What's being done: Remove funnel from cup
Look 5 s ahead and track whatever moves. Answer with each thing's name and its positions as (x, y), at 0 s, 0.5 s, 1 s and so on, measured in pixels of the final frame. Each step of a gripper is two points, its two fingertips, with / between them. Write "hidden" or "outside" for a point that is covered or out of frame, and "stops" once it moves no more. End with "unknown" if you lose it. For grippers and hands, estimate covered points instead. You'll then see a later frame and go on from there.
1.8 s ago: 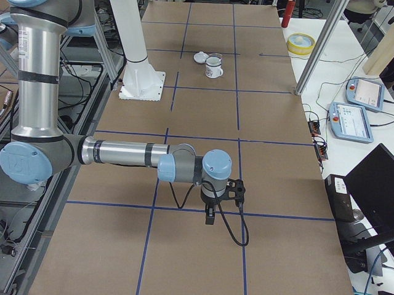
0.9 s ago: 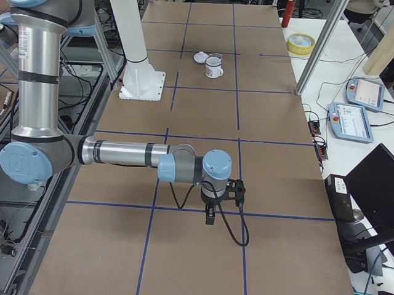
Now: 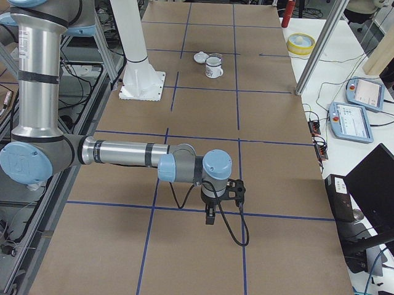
clear glass funnel: (214, 60) (214, 60) (214, 60) (214, 60) (214, 60) (214, 60) (214, 52) (219, 43) (246, 35) (256, 42) (260, 54)
robot's left gripper: outside (239, 23)/(241, 25) (228, 44)/(231, 49) (219, 57)/(223, 64) (216, 61)/(220, 68) (215, 64)/(217, 69) (214, 63)/(214, 64) (220, 43)/(221, 43) (249, 30)/(249, 29) (269, 38)/(269, 38) (263, 50)/(263, 50)

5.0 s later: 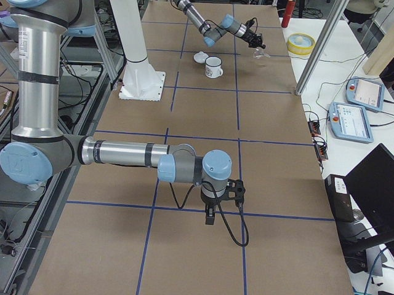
robot's left gripper: (263, 49)/(264, 49) (260, 54)/(261, 53) (257, 51)/(263, 48) (240, 40)/(245, 42) (219, 30)/(221, 35) (203, 44)/(204, 51) (199, 50)/(200, 57) stops

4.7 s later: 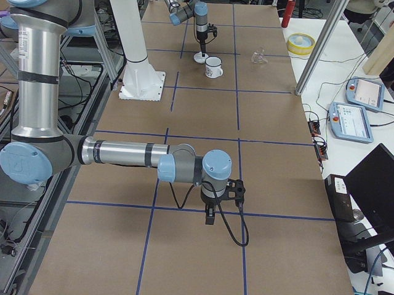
white lid with knob: (201, 57) (201, 57) (201, 57) (201, 57) (201, 56) (201, 54) (204, 53) (208, 51) (213, 55) (215, 57) (215, 58)
robot's left gripper: (201, 52)/(202, 59) (201, 52)/(202, 59) (201, 52)/(201, 58) (200, 53)/(200, 59) (200, 55)/(200, 58) (200, 52)/(200, 55) (203, 43)/(203, 45) (206, 47)/(207, 50) (211, 53)/(213, 57) stops

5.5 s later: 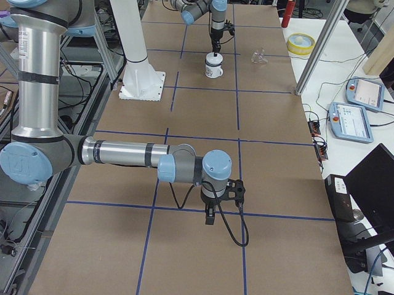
robot's left gripper: (213, 55)/(214, 58) (213, 55)/(214, 58) (213, 56)/(214, 59) (212, 56)/(213, 59) (212, 56)/(213, 59) (211, 53)/(214, 59) (219, 36)/(220, 43) (235, 4)/(233, 11) outside outside outside

